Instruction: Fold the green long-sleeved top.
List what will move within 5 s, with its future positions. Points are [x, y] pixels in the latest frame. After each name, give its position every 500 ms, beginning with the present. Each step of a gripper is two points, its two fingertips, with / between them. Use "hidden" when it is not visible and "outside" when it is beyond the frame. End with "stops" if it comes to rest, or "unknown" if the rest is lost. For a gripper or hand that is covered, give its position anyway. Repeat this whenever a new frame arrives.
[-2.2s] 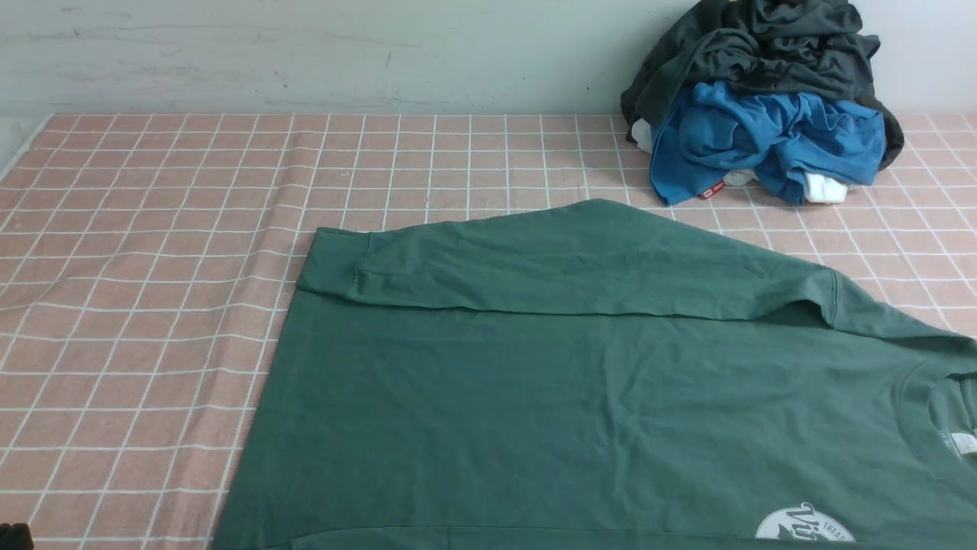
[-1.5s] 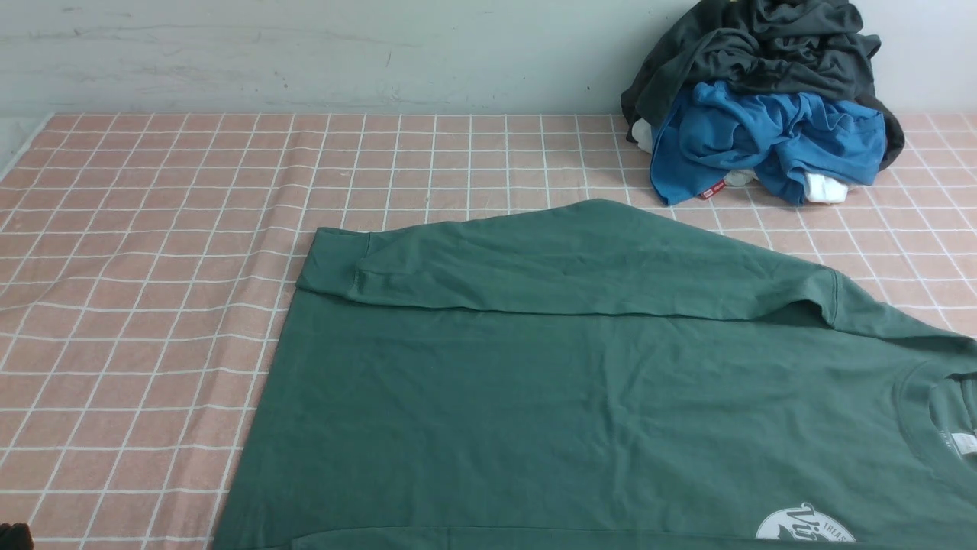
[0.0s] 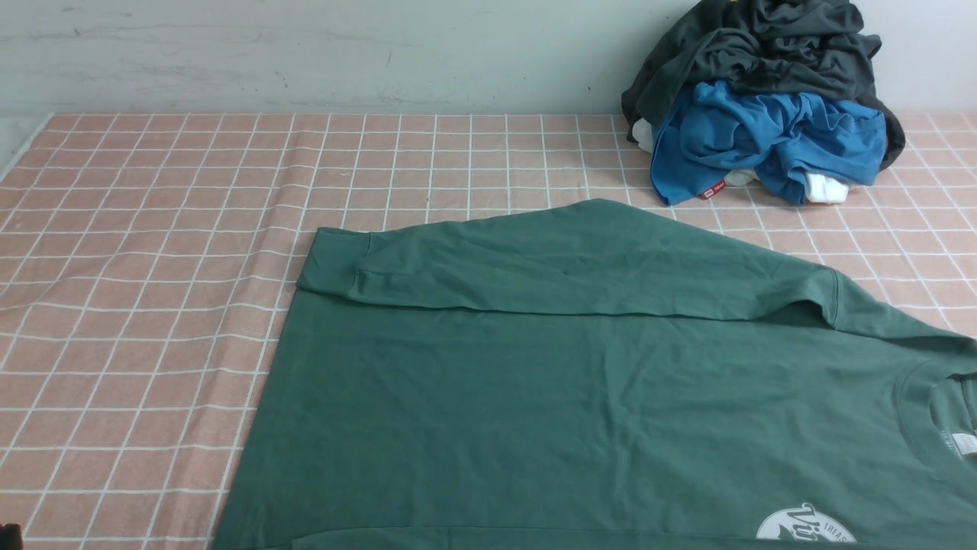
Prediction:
robot's left gripper: [5, 545]/[5, 545] [13, 538]/[13, 538] [62, 501]/[62, 501] [59, 472]/[59, 472] [119, 507]/[121, 508] [201, 543]/outside [234, 540]/outside [273, 530]/outside outside [333, 447]/[336, 449] [361, 334]/[363, 336]
robot's right gripper: outside outside outside outside outside outside [872, 488]/[872, 488] [864, 467]/[864, 467] [867, 476]/[867, 476] [890, 463]/[890, 463] [921, 452]/[921, 452]

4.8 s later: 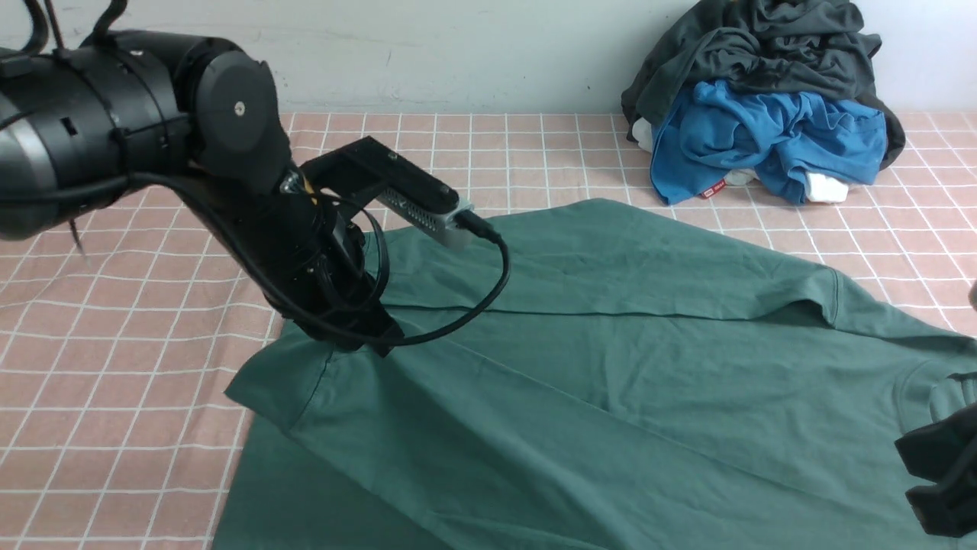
robot's left gripper: [355, 338]/[357, 340] [338, 346]/[355, 362] [287, 250]/[341, 274] [300, 266]/[350, 280] [310, 275]/[345, 285] [328, 286]/[329, 287] [339, 280]/[382, 293] [337, 293]/[355, 300] [348, 264]/[351, 265] [345, 318]/[348, 319] [325, 357]/[329, 358]
robot's right gripper: [916, 454]/[916, 454] [921, 452]/[921, 452] [933, 408]/[933, 408] [880, 430]/[881, 430] [864, 396]/[865, 396] [863, 396]/[864, 396] [862, 395]/[864, 394] [862, 394]/[863, 393] [861, 391]/[862, 391] [866, 397]/[867, 396] [856, 396]/[860, 395]

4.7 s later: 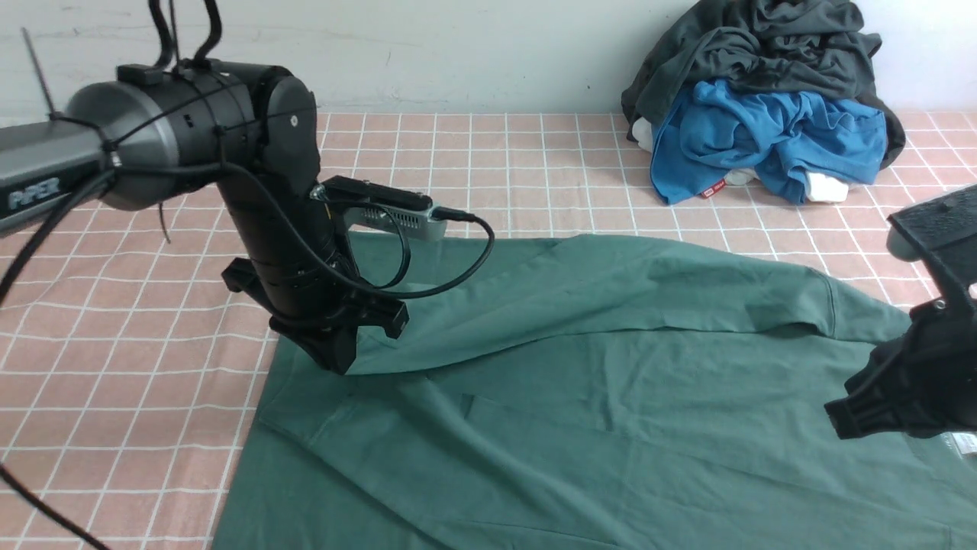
robot's left gripper: [337, 363]/[340, 364] [329, 370]/[333, 371] [311, 496]/[314, 497] [288, 487]/[328, 502] [255, 423]/[304, 448] [298, 482]/[315, 490] [272, 450]/[276, 453] [224, 440]/[272, 467] outside outside outside
robot's right gripper: [864, 395]/[866, 394] [852, 401]/[857, 399] [847, 406]/[853, 404] [830, 437]/[840, 432] [848, 515]/[860, 509] [864, 545]/[875, 538] [866, 544]/[877, 537] [864, 542]/[875, 535] outside stops

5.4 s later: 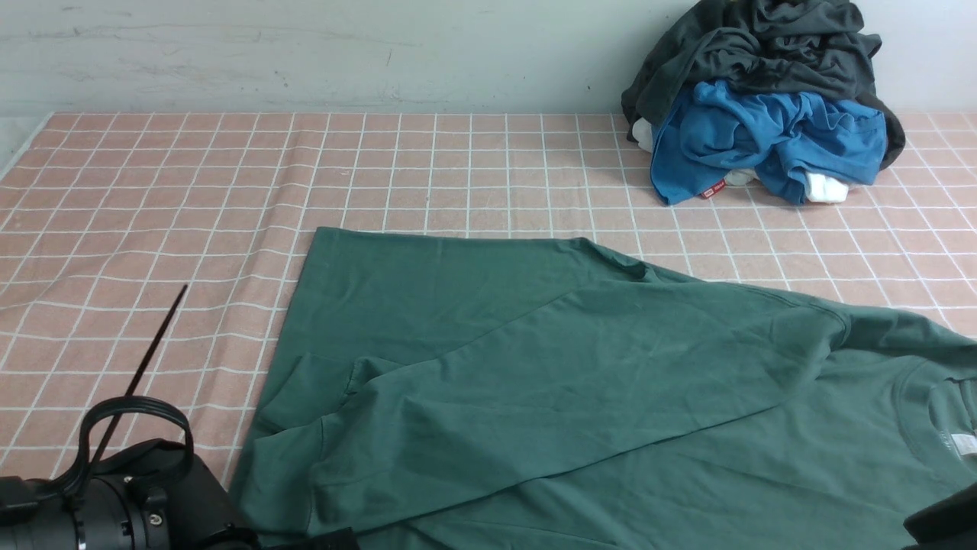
green long-sleeved top: [588, 420] [568, 437] [568, 437] [568, 437] [568, 432] [547, 356] [577, 341] [568, 345] stops
robot's left gripper: outside outside outside outside outside [230, 223]/[232, 225] [276, 230]/[279, 233] [237, 218]/[278, 240] [320, 269]/[326, 271] [314, 402]/[314, 402] [312, 401]/[312, 401]
robot's right gripper: outside/[924, 540] outside outside outside [847, 528]/[846, 525] [822, 278]/[822, 276] [750, 258]/[752, 254] [734, 228]/[770, 213] [697, 295]/[724, 283] [806, 383]/[828, 377] [935, 395]/[965, 392]

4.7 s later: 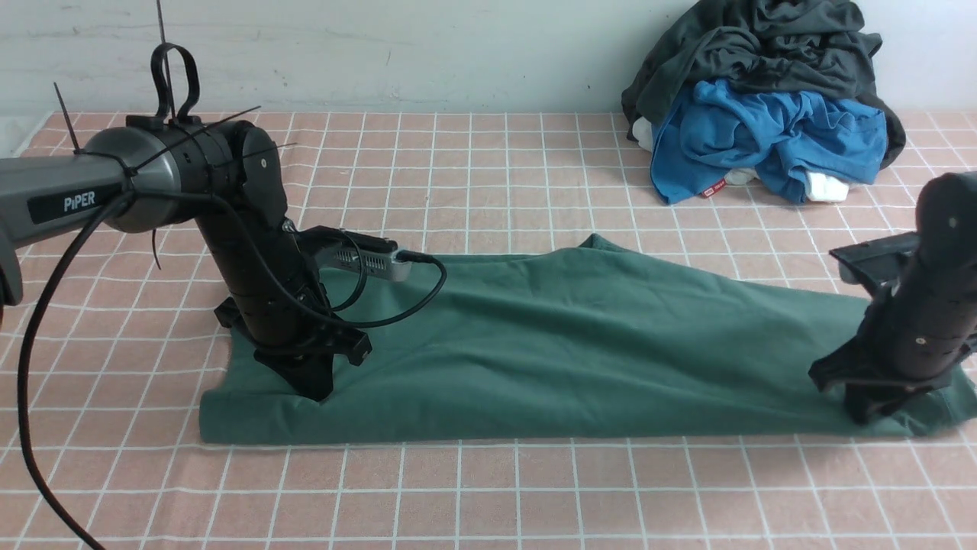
green long-sleeved top: [568, 347] [568, 347] [568, 347] [614, 345] [639, 324] [621, 323] [586, 347] [583, 353] [574, 360] stops
robot's left gripper: [312, 401]/[312, 401] [313, 401]/[313, 401] [313, 400]/[313, 400] [310, 394]/[310, 394] [238, 235]/[238, 235] [188, 185]/[188, 185] [157, 235]/[157, 235] [156, 296]/[156, 296] [44, 443]/[44, 443] outside outside
robot's right gripper: [857, 414]/[880, 408] [951, 385]/outside [913, 389]/[973, 400] [956, 354]/[965, 354] outside [568, 180]/[575, 177] [434, 266]/[470, 257] [501, 354]/[549, 328] [489, 309]/[535, 275] [673, 232]/[725, 191] [963, 243]/outside

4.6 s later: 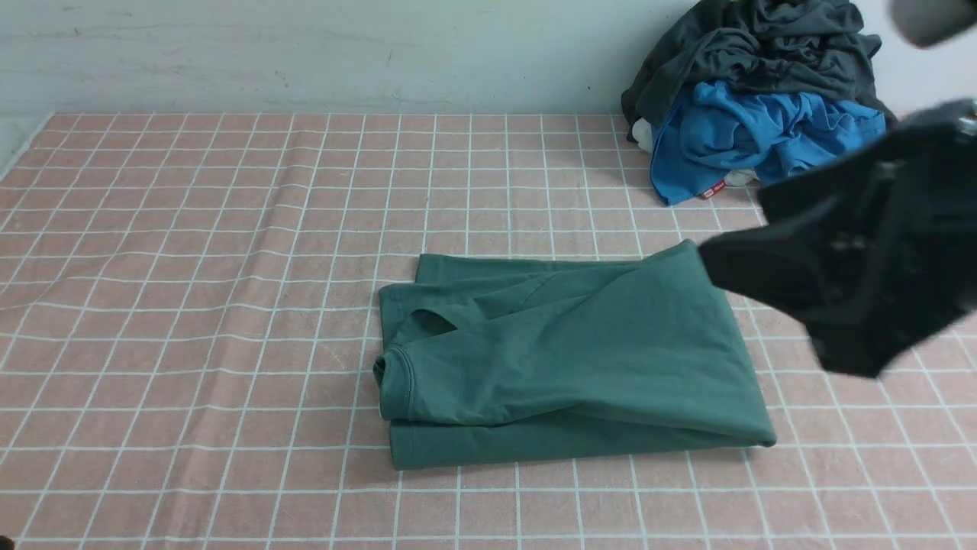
robot's left gripper: outside outside outside outside outside outside outside outside outside outside [7, 546]/[7, 546]
robot's right gripper: [721, 249]/[772, 206] outside outside outside outside outside outside stops

